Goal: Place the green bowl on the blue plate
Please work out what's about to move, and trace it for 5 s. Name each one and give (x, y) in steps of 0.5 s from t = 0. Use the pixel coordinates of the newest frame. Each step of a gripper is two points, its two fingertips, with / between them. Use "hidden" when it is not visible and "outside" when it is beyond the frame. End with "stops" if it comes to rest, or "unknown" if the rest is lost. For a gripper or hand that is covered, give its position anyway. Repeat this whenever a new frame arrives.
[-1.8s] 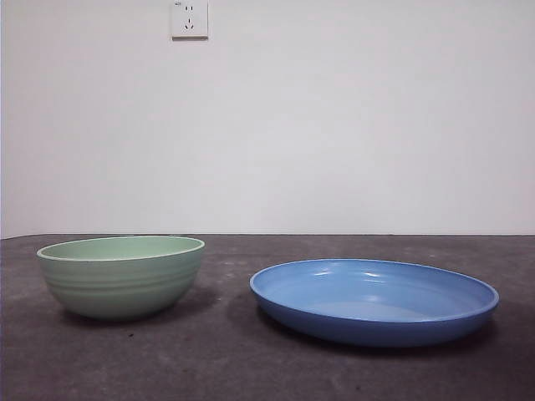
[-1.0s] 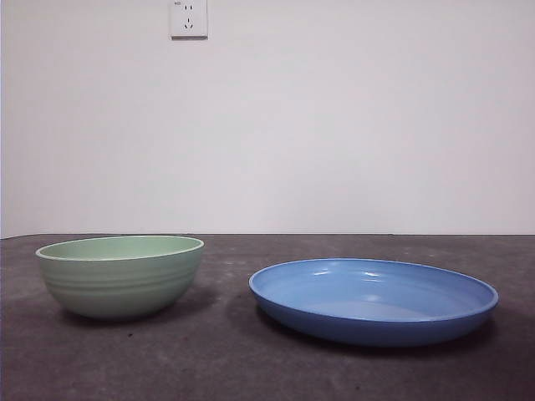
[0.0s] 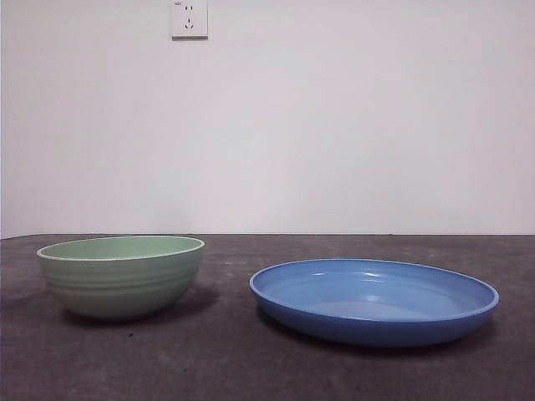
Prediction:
green bowl: (120, 277) (120, 277) (120, 277) (120, 277) (120, 277) (120, 277) (120, 277) (120, 277) (115, 276) (156, 238) (207, 198)
left gripper: outside outside outside outside (4, 126)/(62, 79) (12, 204)/(98, 167) (15, 272)/(103, 239) (25, 286)/(90, 260) (42, 272)/(57, 268) (85, 233)/(99, 230) (139, 195)/(151, 191)

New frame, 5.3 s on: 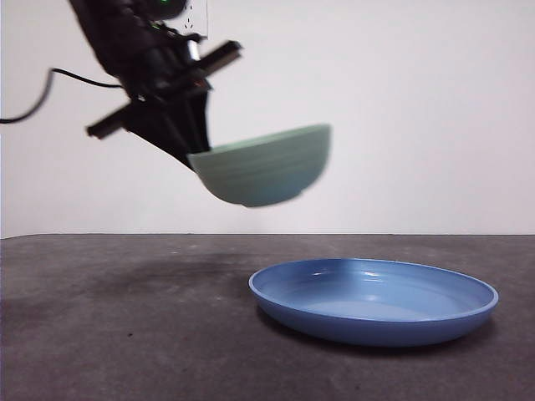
green bowl: (260, 165) (343, 226) (365, 270) (360, 272) stops
left gripper: (197, 174)/(207, 167) (275, 229)/(285, 223) (289, 258)/(302, 255) (277, 263)/(317, 252) (243, 133)/(324, 97) outside outside outside outside outside outside
right gripper: outside outside outside outside outside outside outside outside outside (516, 50)/(533, 86) (464, 163)/(533, 199)

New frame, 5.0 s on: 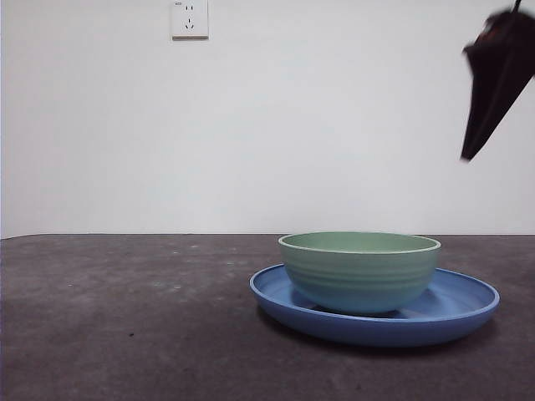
green bowl: (359, 272) (359, 272) (361, 272) (352, 242) (266, 219) (231, 263) (230, 271) stops
blue plate: (374, 302) (374, 302) (375, 302) (368, 269) (276, 248) (240, 293) (237, 300) stops
right gripper: (465, 160)/(533, 196) (450, 242)/(514, 273) (455, 291)/(483, 301) (448, 265)/(462, 266) (366, 242)/(378, 243) (328, 280)/(348, 287) (336, 233)/(386, 257) (397, 100)/(489, 133) outside outside outside

